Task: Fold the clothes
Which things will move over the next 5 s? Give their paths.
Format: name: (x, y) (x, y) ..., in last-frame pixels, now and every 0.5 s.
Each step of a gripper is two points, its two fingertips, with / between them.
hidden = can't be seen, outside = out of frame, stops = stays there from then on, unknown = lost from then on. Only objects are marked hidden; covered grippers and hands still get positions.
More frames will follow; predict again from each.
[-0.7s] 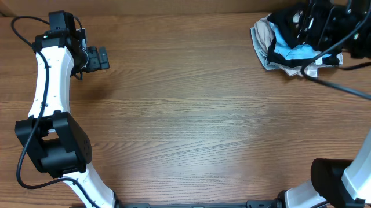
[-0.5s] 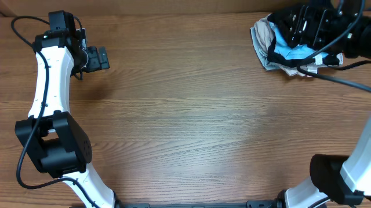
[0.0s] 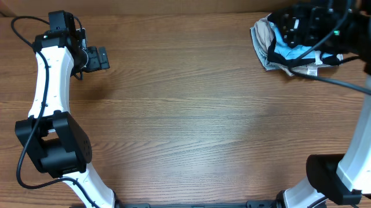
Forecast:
robot's left gripper: (77, 71)/(105, 64) (77, 71)/(104, 64) (77, 71)/(104, 64) (77, 71)/(104, 64) (77, 71)/(104, 64) (77, 71)/(105, 64) (77, 71)/(104, 64) (70, 50)/(103, 45) (24, 55)/(73, 48) (61, 93)/(94, 81) (74, 125)/(94, 111)
robot's right gripper: (273, 23)/(311, 20) (243, 43)/(277, 33) (250, 103)/(282, 93) (252, 123)/(281, 116) (260, 121)/(289, 117) stops

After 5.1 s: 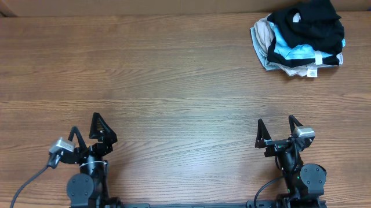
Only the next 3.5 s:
robot's left gripper: (75, 128)/(94, 113) (74, 128)/(98, 115) (76, 131)/(103, 118) (82, 125)/(114, 119) (88, 123)/(120, 122) stops

